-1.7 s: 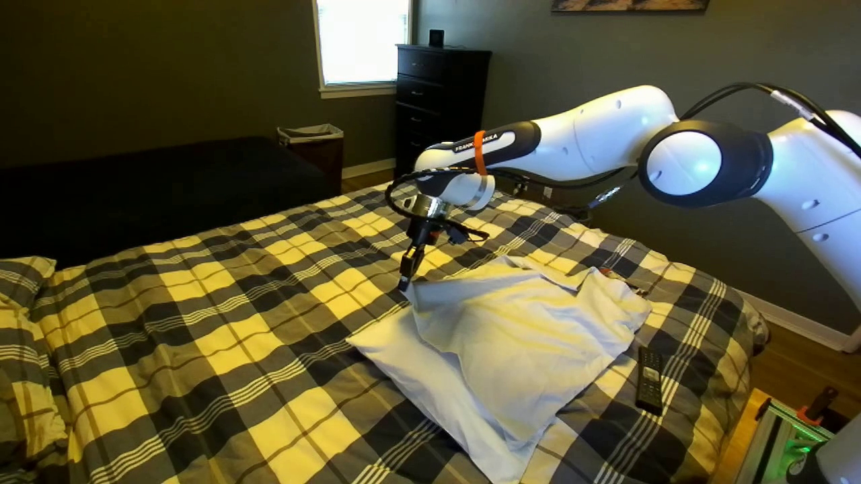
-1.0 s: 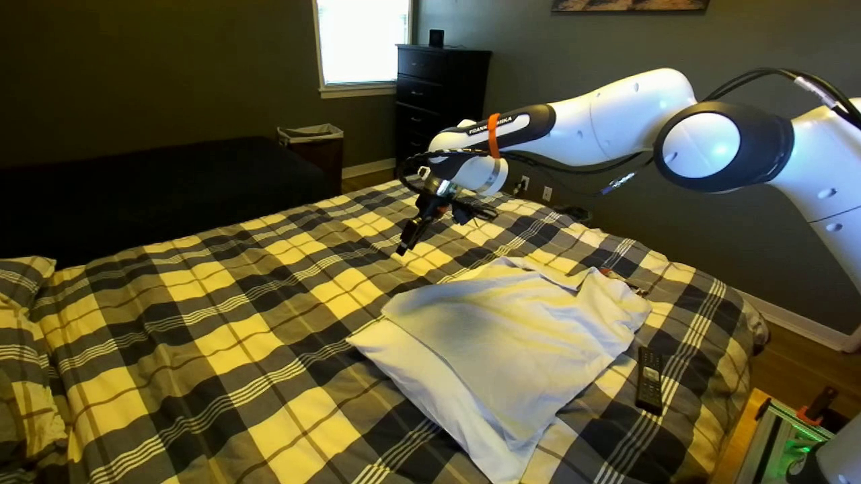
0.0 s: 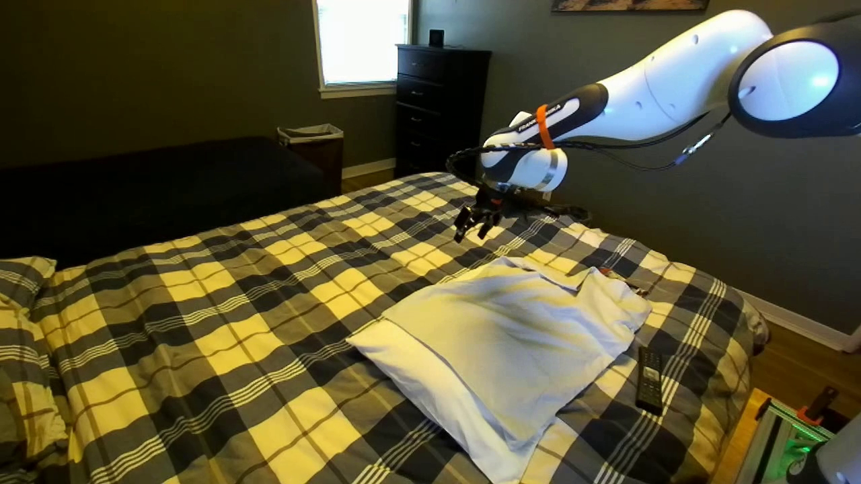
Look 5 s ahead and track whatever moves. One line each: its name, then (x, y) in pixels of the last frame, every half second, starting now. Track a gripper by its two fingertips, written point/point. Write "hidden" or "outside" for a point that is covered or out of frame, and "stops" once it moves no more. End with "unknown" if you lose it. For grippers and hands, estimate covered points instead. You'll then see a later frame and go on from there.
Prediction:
gripper: (479, 238)/(458, 242) (547, 238)/(521, 242) (557, 242)/(530, 246) (586, 251)/(562, 258) (589, 258)/(567, 269) (586, 264)/(564, 279) (583, 267)/(562, 283) (580, 271)/(560, 286) (575, 275)/(567, 280) (568, 261)/(568, 262) (569, 259)/(568, 260)

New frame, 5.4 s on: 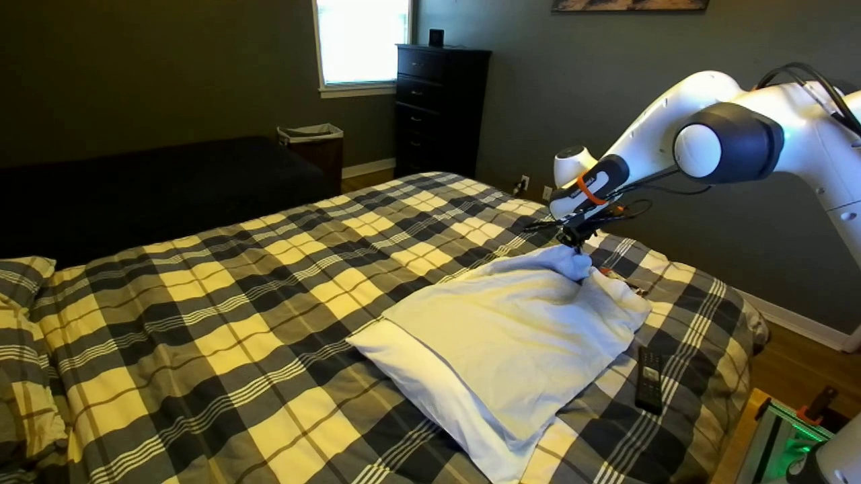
gripper: (580, 251)/(580, 251) (576, 246)/(575, 247) (567, 239)/(566, 239) (564, 235)/(563, 236) (561, 234)/(560, 234) (563, 229)/(562, 230) (565, 227)/(558, 228) (579, 214)/(558, 218) (586, 219)/(561, 220) (612, 233)/(585, 234) (643, 252)/(618, 255)

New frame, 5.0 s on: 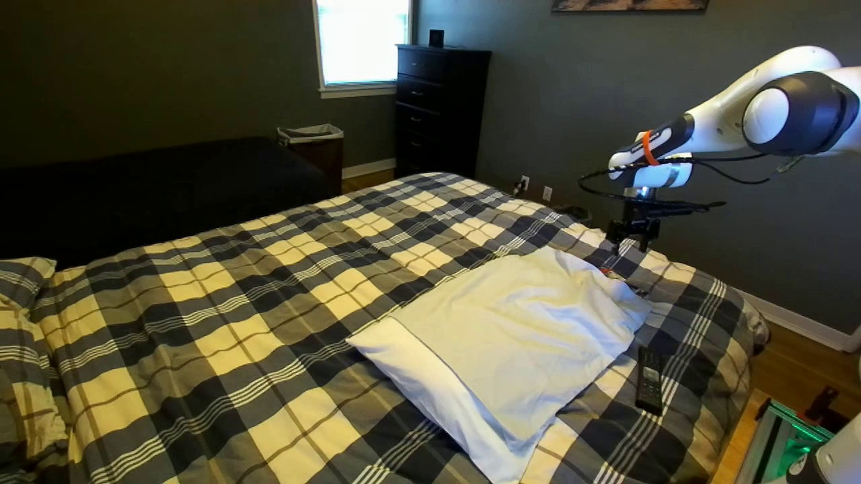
gripper: (643, 252)/(618, 255) (659, 276)/(637, 283) (664, 276)/(643, 284) (655, 272)/(641, 287) (641, 282)/(633, 294) (636, 286)/(631, 297) (631, 286)/(627, 298) (628, 293)/(627, 296) (642, 292)/(642, 292) (644, 286)/(643, 289) (655, 265)/(650, 276)

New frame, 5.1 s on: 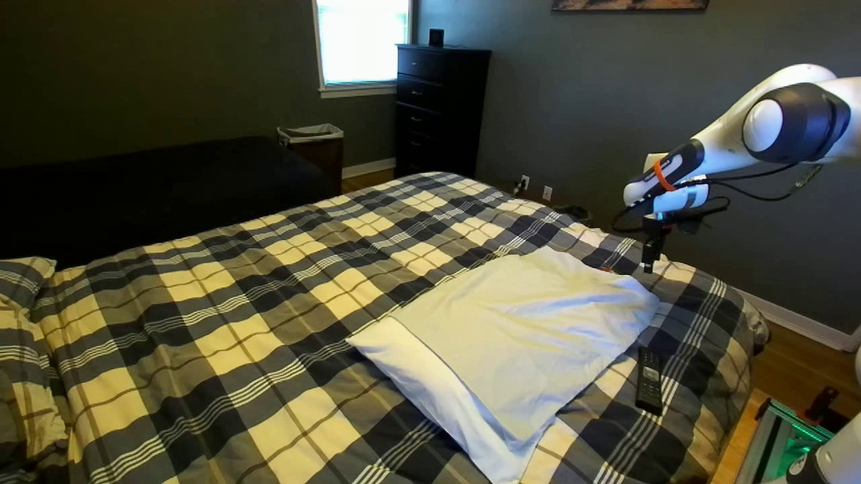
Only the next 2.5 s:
gripper: (657, 261)/(651, 272) (651, 235)/(642, 248) (631, 226)/(620, 236) (625, 211)/(612, 218) (629, 188)/(614, 193) (637, 171)/(620, 175)

